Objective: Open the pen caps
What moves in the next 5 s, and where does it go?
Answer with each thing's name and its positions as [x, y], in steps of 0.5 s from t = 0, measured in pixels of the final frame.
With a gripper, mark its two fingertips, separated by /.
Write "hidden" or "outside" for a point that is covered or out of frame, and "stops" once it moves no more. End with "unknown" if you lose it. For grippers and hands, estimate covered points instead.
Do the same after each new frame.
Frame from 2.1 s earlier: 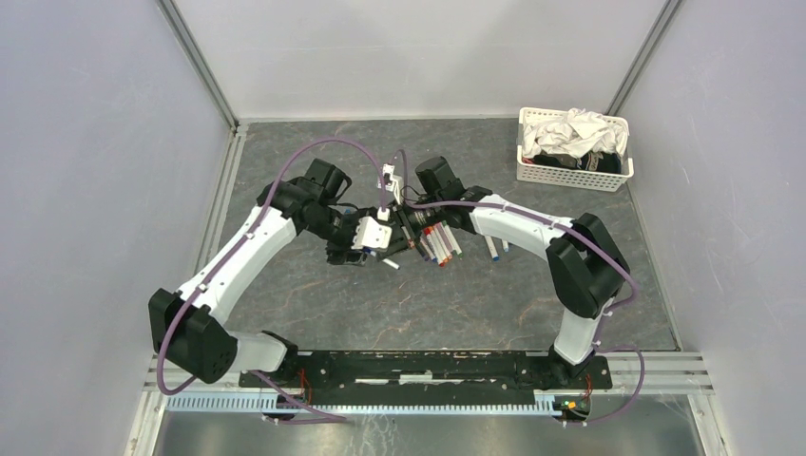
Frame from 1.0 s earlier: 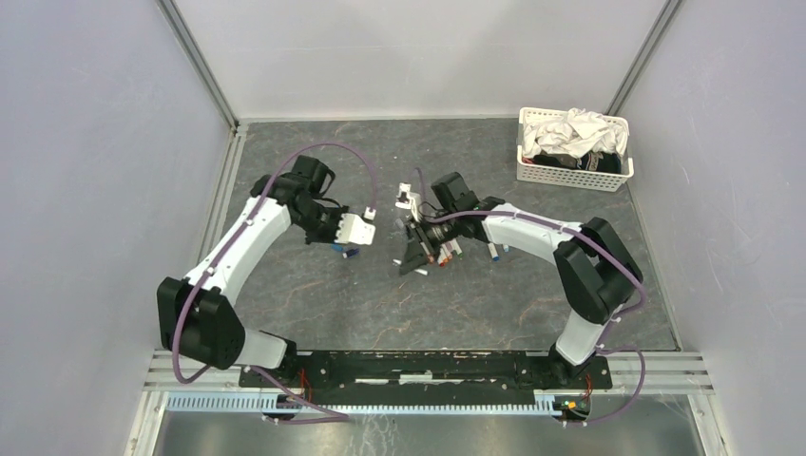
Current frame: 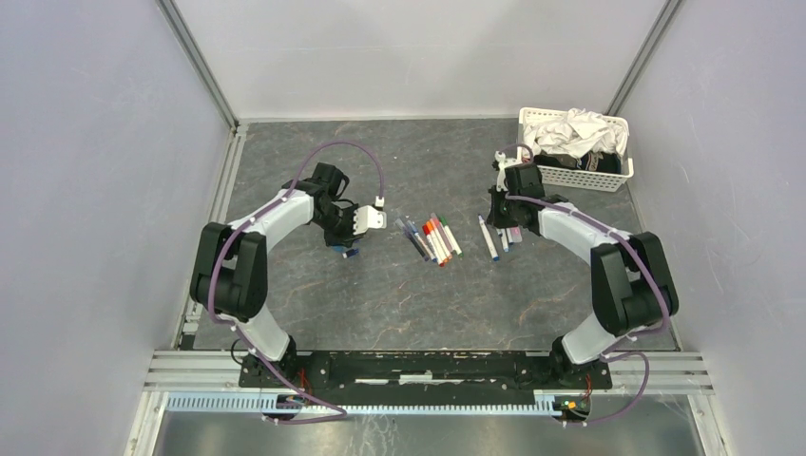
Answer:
white marker with green tip: [450, 236] [450, 236] [450, 236] [450, 236] [451, 236] [448, 233] [416, 226] [392, 263] [393, 261] [420, 251] [450, 240]
green pen cap: [442, 220] [442, 220] [442, 220] hidden hidden [439, 220] [408, 203] hidden hidden hidden hidden
robot's left gripper: [352, 240]/[352, 246] [355, 231]/[355, 246] [346, 168]/[354, 206] [341, 183]/[353, 218] [343, 186]/[355, 220] [348, 195]/[356, 230] [363, 214]/[361, 251] [373, 238]/[367, 257] [367, 252]/[367, 253] [344, 233]/[343, 235] [343, 235]/[343, 236]
robot's right gripper: [491, 221]/[491, 221] [491, 225]/[496, 224] [467, 214]/[477, 211] [448, 231]/[454, 229] [451, 237]/[456, 234] [456, 235]/[456, 235] [413, 227]/[413, 227] [387, 260]/[387, 260] [378, 267]/[380, 264] [398, 278]/[398, 278] [451, 236]/[452, 236]

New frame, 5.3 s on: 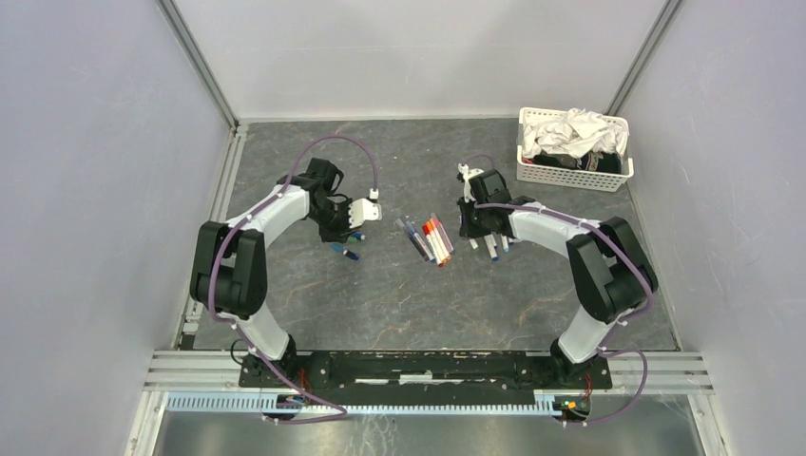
white marker with teal tip: hidden hidden hidden [451, 233] [452, 233] [453, 233] [456, 233] [428, 215] [394, 240] [386, 258] [389, 259]
teal pen cap: hidden hidden hidden hidden hidden [447, 218] [448, 219] [417, 201] [378, 228] hidden hidden
robot's left gripper: [345, 236]/[346, 242] [346, 235]/[347, 245] [337, 160]/[349, 193] [330, 170]/[343, 203] [332, 172]/[346, 205] [331, 172]/[345, 205] [332, 175]/[345, 208] [344, 205]/[348, 238] [361, 218]/[356, 251] [365, 246]/[360, 260] [366, 254]/[365, 255]
robot's right gripper: [464, 232]/[465, 232] [468, 234]/[474, 232] [443, 220]/[447, 218] [442, 231]/[445, 230] [442, 235]/[447, 232] [449, 216]/[454, 214] [455, 233]/[458, 232] [442, 217]/[442, 217] [393, 246]/[393, 246] [381, 259]/[381, 259] [372, 259]/[374, 257]

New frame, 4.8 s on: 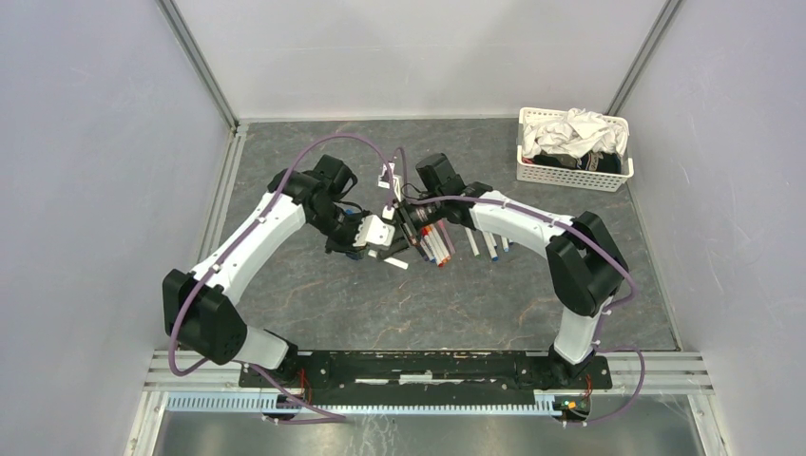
white marker with teal tip: [388, 258] [391, 259] [422, 254] [488, 237] [526, 229] [529, 230] [529, 232] [529, 232] [529, 232] hidden [529, 232]
robot's left gripper: [364, 254]/[363, 256] [364, 251]/[363, 253] [334, 231]/[334, 233] [355, 237]/[355, 239] [354, 235]/[354, 246] [357, 194]/[360, 226] [336, 146]/[352, 183] [341, 159]/[359, 190] [341, 168]/[360, 196] [335, 180]/[354, 206] [334, 192]/[353, 216]
robot's right gripper: [378, 258]/[379, 256] [370, 262]/[370, 262] [401, 274]/[402, 274] [497, 213]/[498, 212] [529, 217]/[530, 217] [529, 222]/[530, 222] [525, 220]/[531, 220] [507, 191]/[533, 191] [491, 179]/[522, 185] [412, 232]/[435, 221] [403, 236]/[413, 230]

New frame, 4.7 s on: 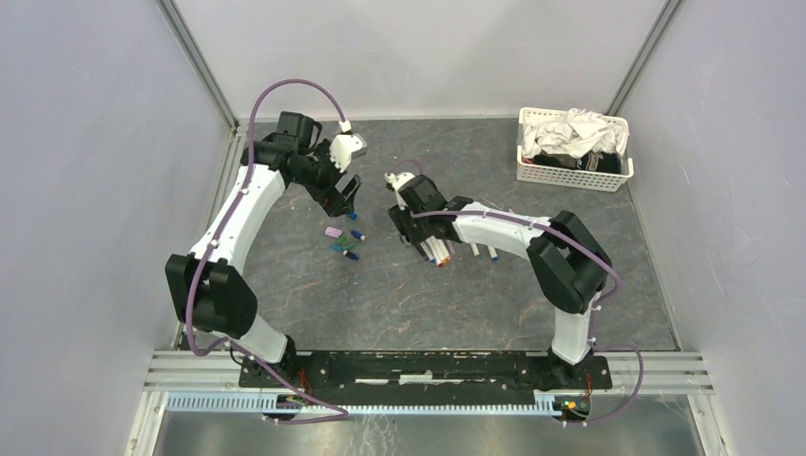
slim pink pen: [443, 234] [443, 234] [443, 234] [447, 234] [442, 223] [394, 244] [387, 264] [387, 263] [388, 266] [406, 266] [410, 264]
small pink pen cap: hidden hidden hidden hidden [433, 208] [379, 233] [371, 256] [370, 260] [370, 259] [388, 257] [401, 256]
robot's left gripper: [334, 186]/[353, 210] [334, 195]/[352, 219] [334, 196]/[351, 220] [333, 197]/[351, 222] [344, 203]/[355, 231] [368, 219]/[366, 251] [369, 249]/[366, 262] [366, 258]/[364, 263] [364, 254]/[362, 259] [336, 235]/[336, 235] [380, 231]/[370, 266]
robot's right gripper: [403, 239]/[415, 231] [437, 226]/[444, 223] [445, 228]/[450, 226] [447, 235]/[451, 234] [446, 229]/[446, 229] [392, 252]/[392, 252] [384, 264]/[384, 264] [379, 264]/[382, 262] [382, 269]/[382, 269] [430, 267]/[430, 267] [395, 267]/[395, 267]

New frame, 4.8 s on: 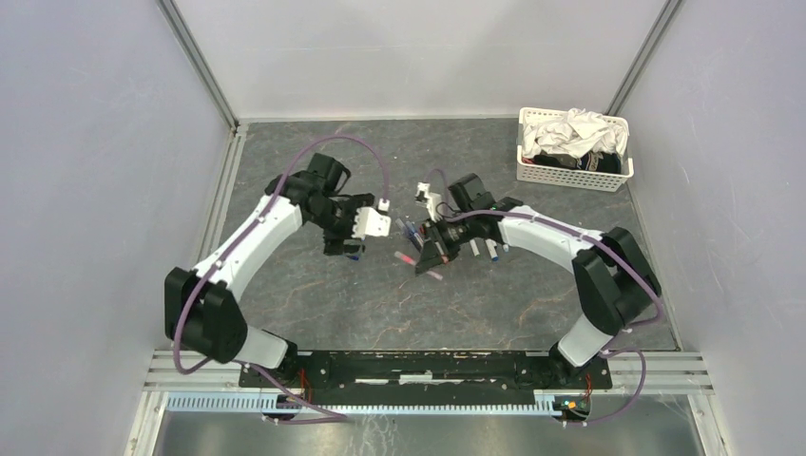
slim pink pen: [418, 266] [395, 261] [386, 260] [392, 261] [437, 268] [464, 244] [477, 237] stops
small pink pen cap: [401, 256] hidden hidden hidden hidden hidden [365, 238] stops
robot's left gripper: [361, 222]/[355, 254] [374, 249]/[371, 262] [370, 256]/[369, 258] [370, 256]/[369, 258] [338, 231]/[338, 233] [358, 240]/[358, 242] [355, 223]/[356, 251] [346, 173]/[358, 204] [340, 182]/[353, 212] stops
robot's right gripper: [417, 271]/[417, 271] [381, 261]/[381, 261] [378, 263]/[379, 262] [381, 264]/[381, 264] [430, 270]/[430, 270] [464, 240]/[464, 240] [473, 230]/[473, 230] [475, 232]/[475, 232] [467, 237]/[467, 237] [475, 234]/[475, 234] [474, 239]/[482, 237]

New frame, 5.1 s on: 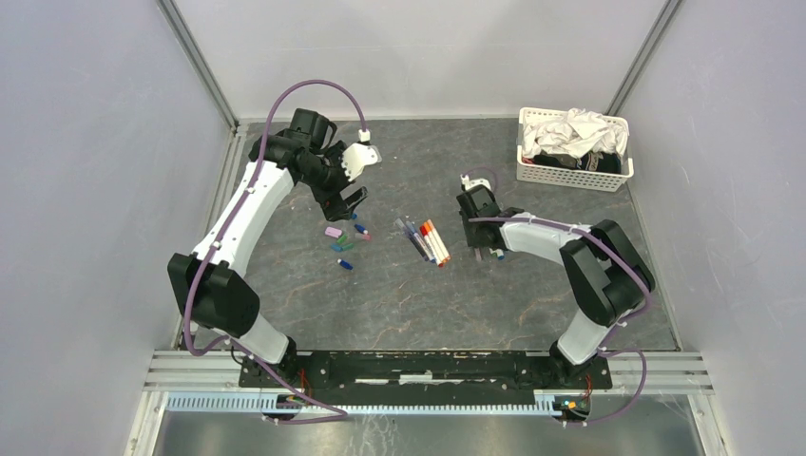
white marker with peach tip: [438, 239] [438, 239] [439, 239] [441, 239] [438, 241] [404, 251] [392, 261] [390, 261] [411, 268] [436, 273] [450, 257]
peach pen cap: [429, 224] [429, 224] hidden hidden hidden [383, 241] [374, 251] [373, 254] hidden hidden hidden
robot's left gripper: [338, 186]/[351, 216] [337, 185]/[350, 216] [330, 180]/[345, 212] [330, 183]/[345, 214] [341, 191]/[353, 222] [371, 218]/[369, 252] [373, 247]/[366, 269] [369, 258]/[369, 258] [368, 255]/[367, 255] [341, 231]/[341, 232] [350, 246]/[350, 251]
robot's right gripper: [473, 239]/[481, 238] [451, 229]/[458, 227] [437, 236]/[439, 235] [439, 237]/[442, 235] [446, 237]/[446, 237] [403, 244]/[403, 244] [387, 260]/[387, 260] [382, 259]/[383, 257] [385, 264]/[385, 264] [435, 264]/[435, 264] [457, 240]/[457, 240]

